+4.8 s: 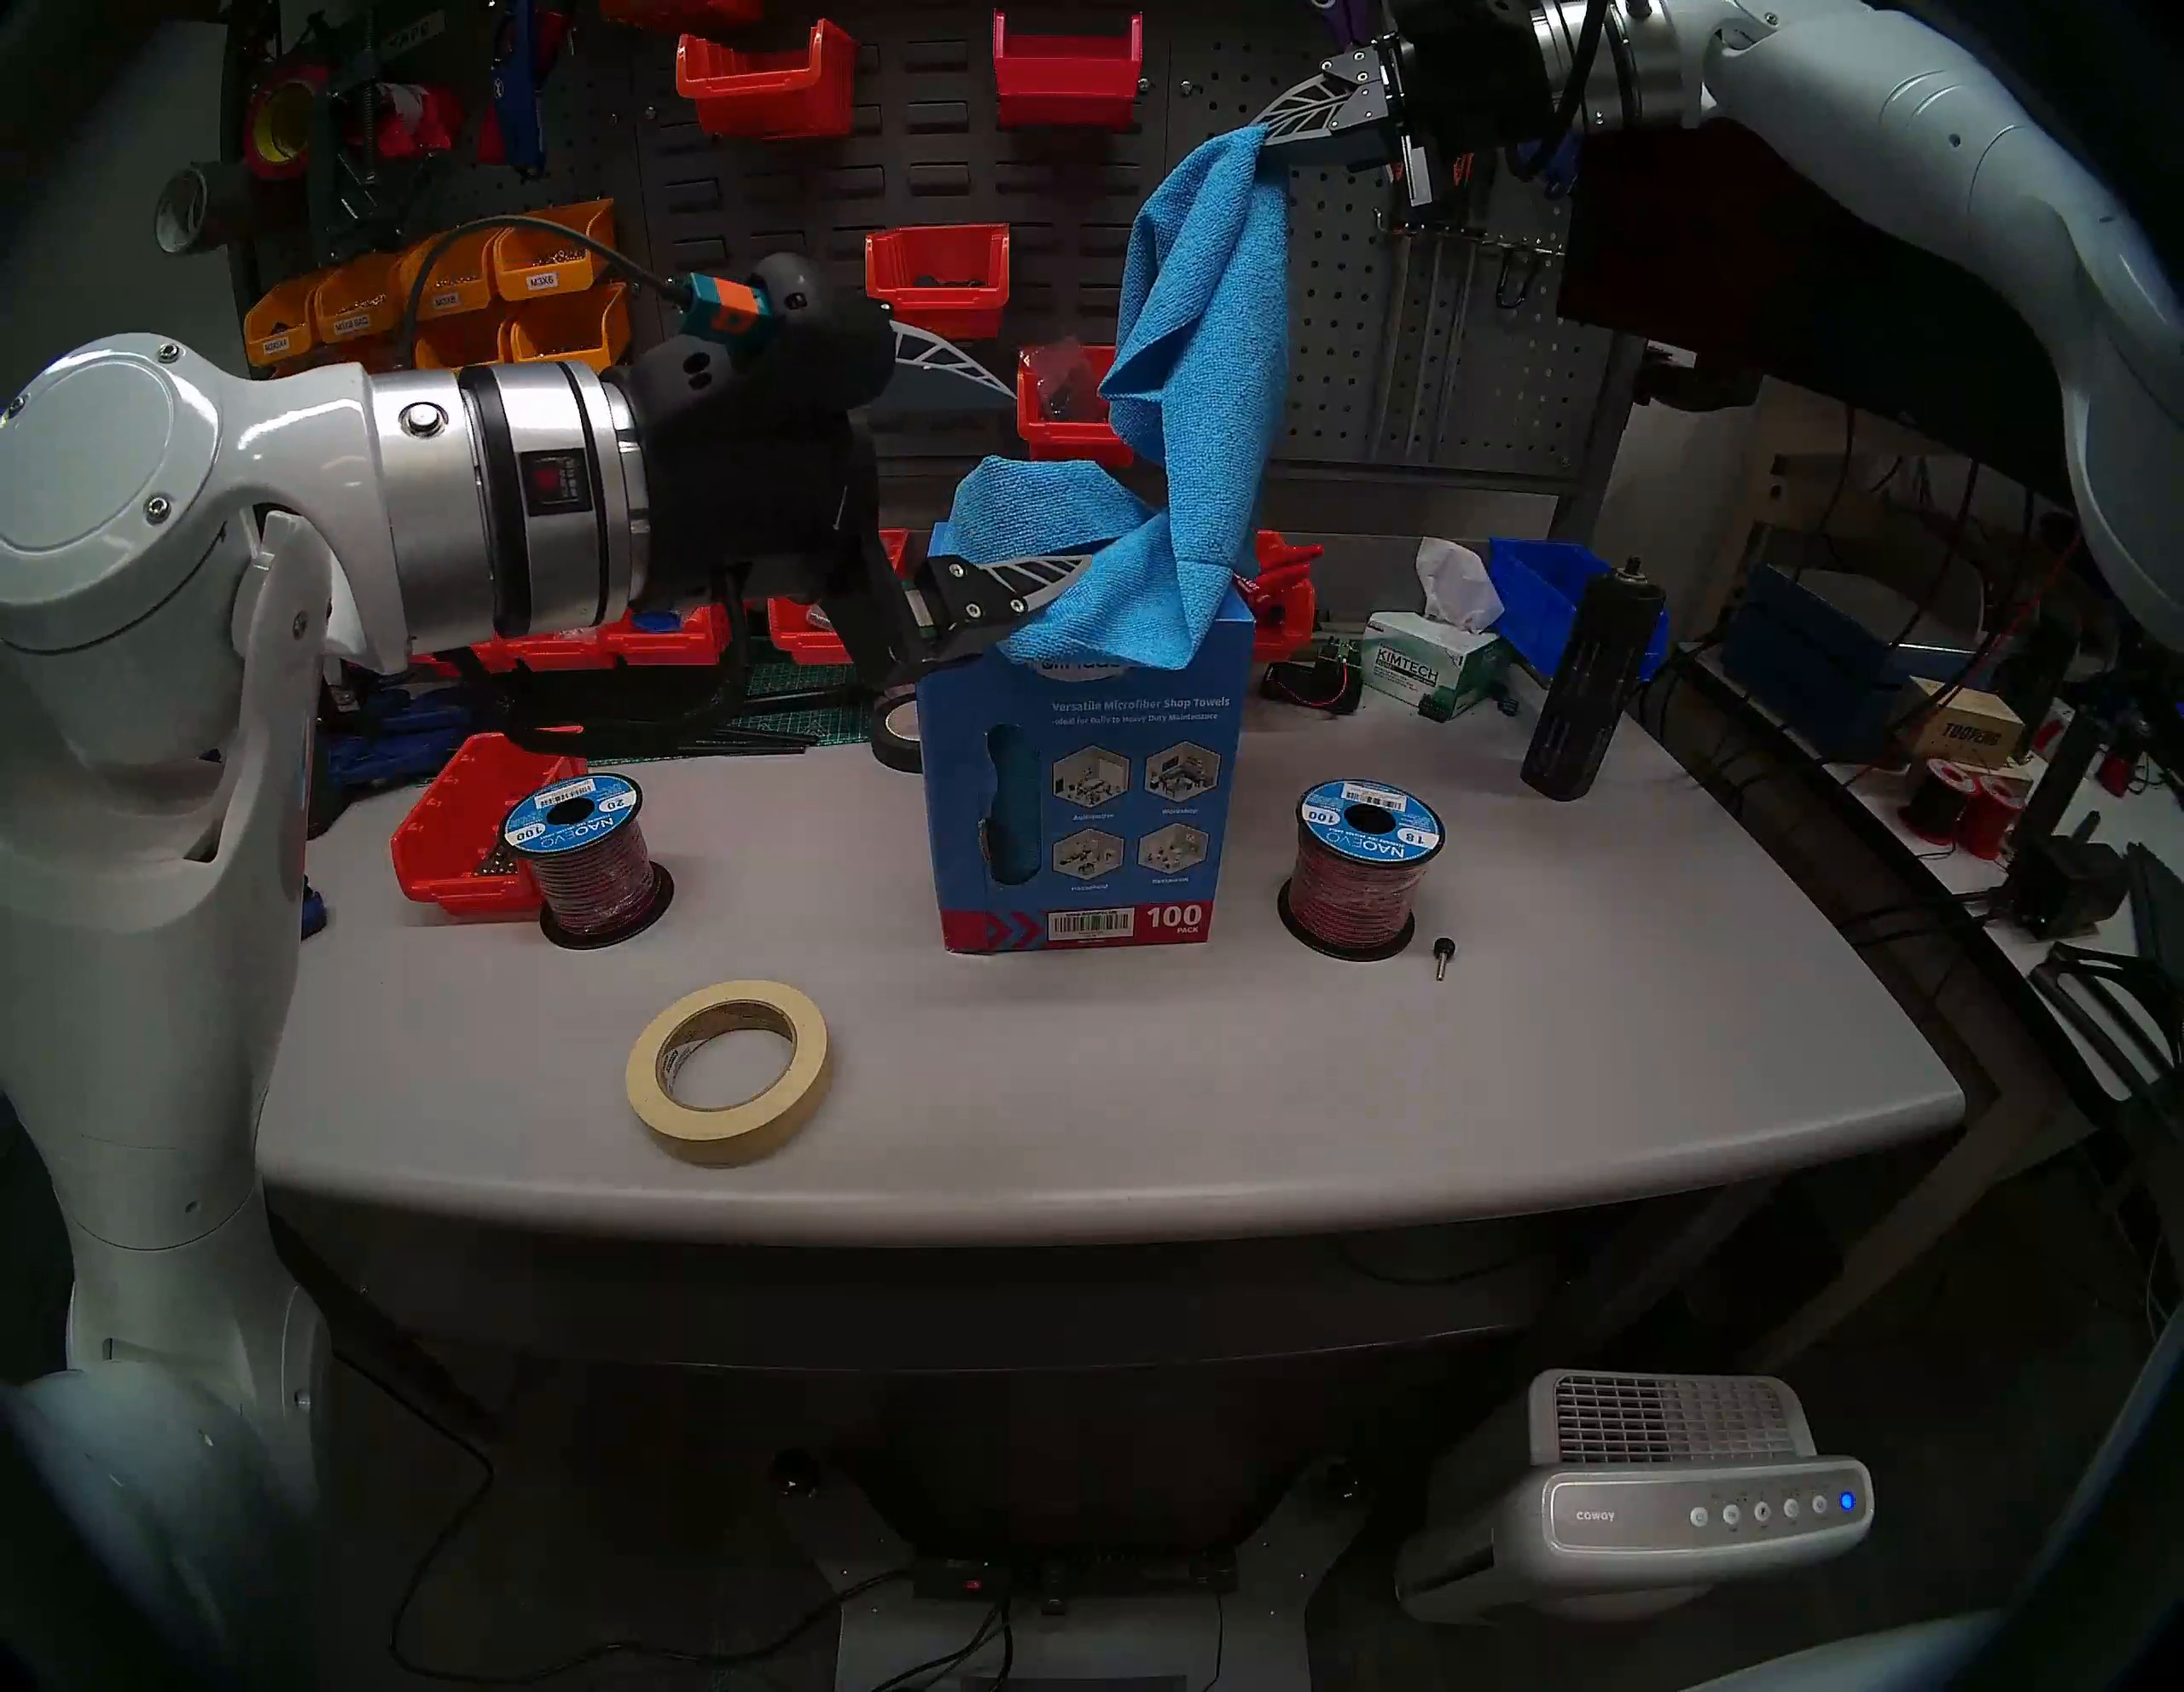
blue shop towel: (1153, 437) (1143, 355) (1150, 307) (1150, 334) (1153, 321) (1151, 306) (1132, 259) (1102, 191) (1093, 161) (1089, 149) (1089, 133)
robot's left gripper: (935, 392)/(1008, 559) (1029, 484)/(1101, 627) (1021, 464)/(1108, 574) (964, 371)/(1067, 456) (1026, 317)/(1138, 392) (1135, 338)/(1139, 341) (1152, 414)/(1157, 417) (1157, 514)/(1161, 517) (1137, 522)/(1141, 525) (1127, 525)/(1131, 528) (1121, 538)/(1124, 542)
robot's right gripper: (1324, 119)/(1324, 122) (1277, 38)/(1277, 41) outside outside/(1314, 0) (1316, 2)/(1317, 5) (1302, 6)/(1302, 9) outside outside outside outside outside

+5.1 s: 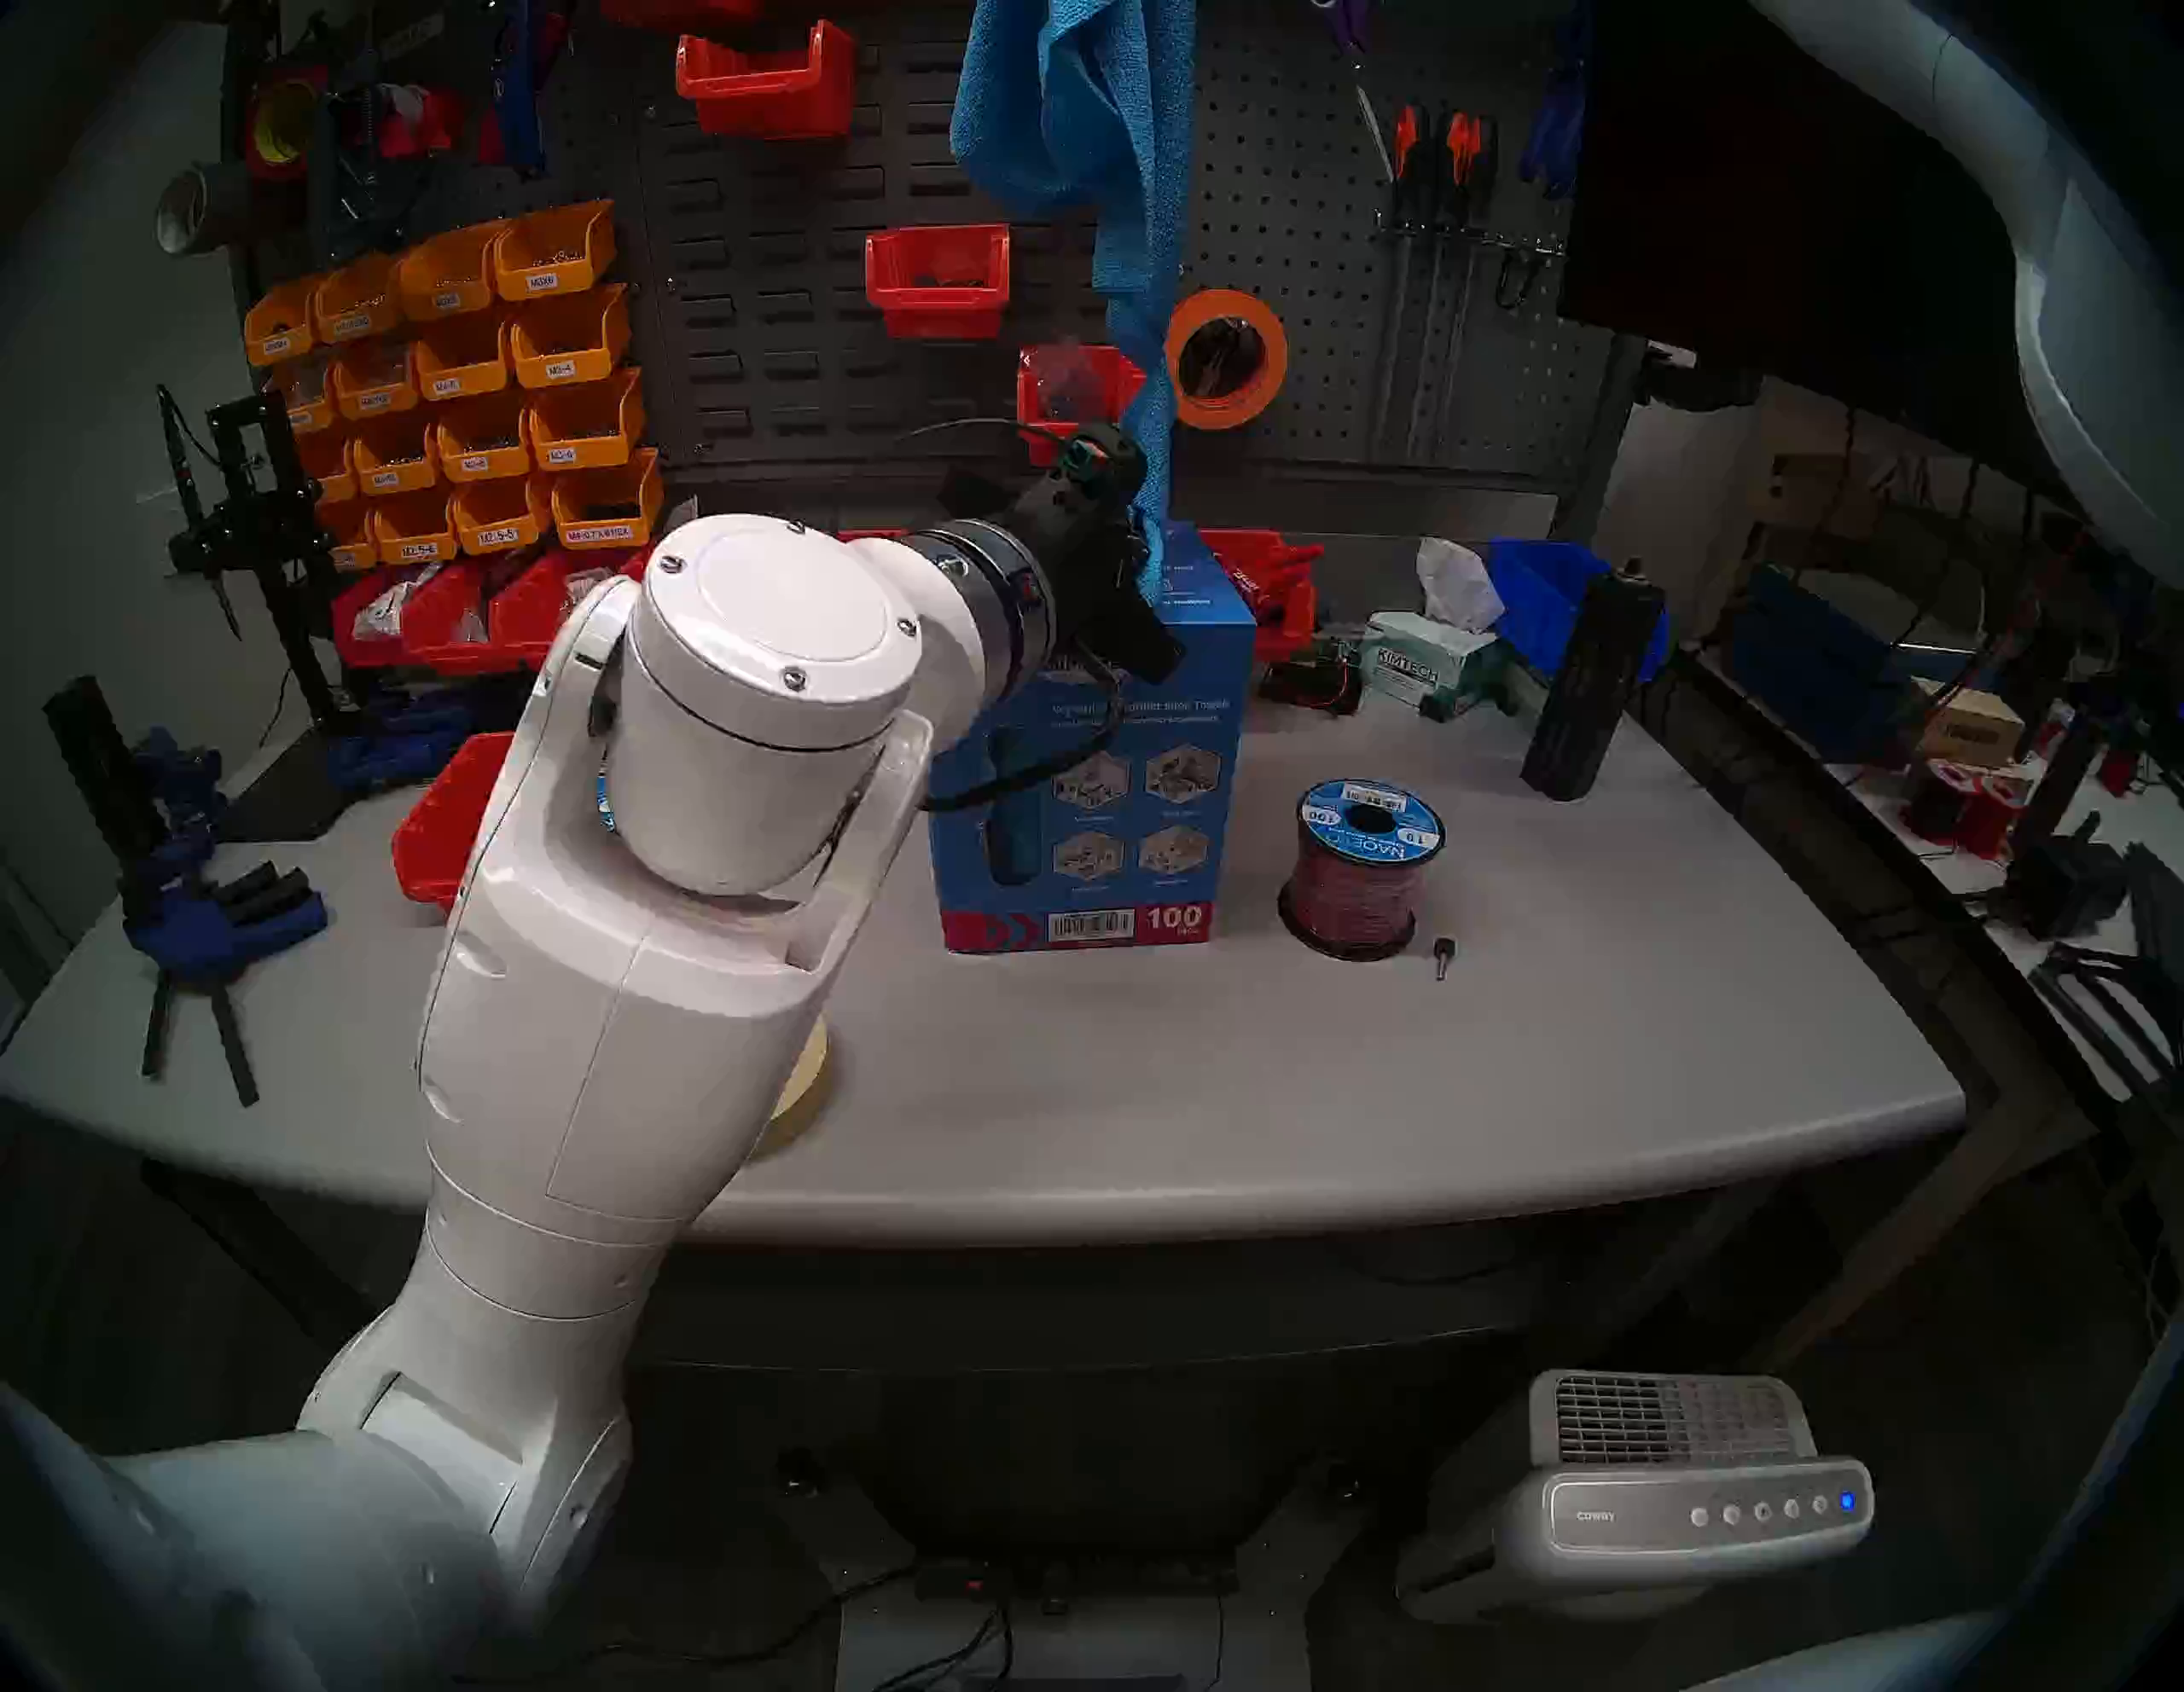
blue shop towel: (1089, 130) (1095, 125) (1087, 129) (1130, 180) (1226, 256) (1261, 316) (1296, 375) (1297, 461) (1290, 573) (1270, 566) (1235, 532)
blue shop towel box: (1082, 744) (1073, 742) (1033, 737) (953, 729) (927, 727) (940, 727) (954, 727) (962, 723) (966, 720) stops
robot's left gripper: (1117, 539)/(1121, 543) (1091, 542)/(1095, 546) (999, 536)/(1003, 539) (806, 524)/(811, 526) (783, 529)/(788, 531) (805, 530)/(810, 531) (874, 527)/(879, 529) (894, 522)/(898, 524) (883, 515)/(894, 519) (829, 470)/(932, 502) (849, 307)/(986, 367)
robot's right gripper: outside outside outside outside (1515, 41)/(1515, 42) (1580, 119)/(1579, 121) (1535, 173)/(1533, 175) (1483, 284)/(1482, 285) (1493, 447)/(1492, 448) (1490, 442)/(1489, 443) (1466, 436)/(1465, 437)

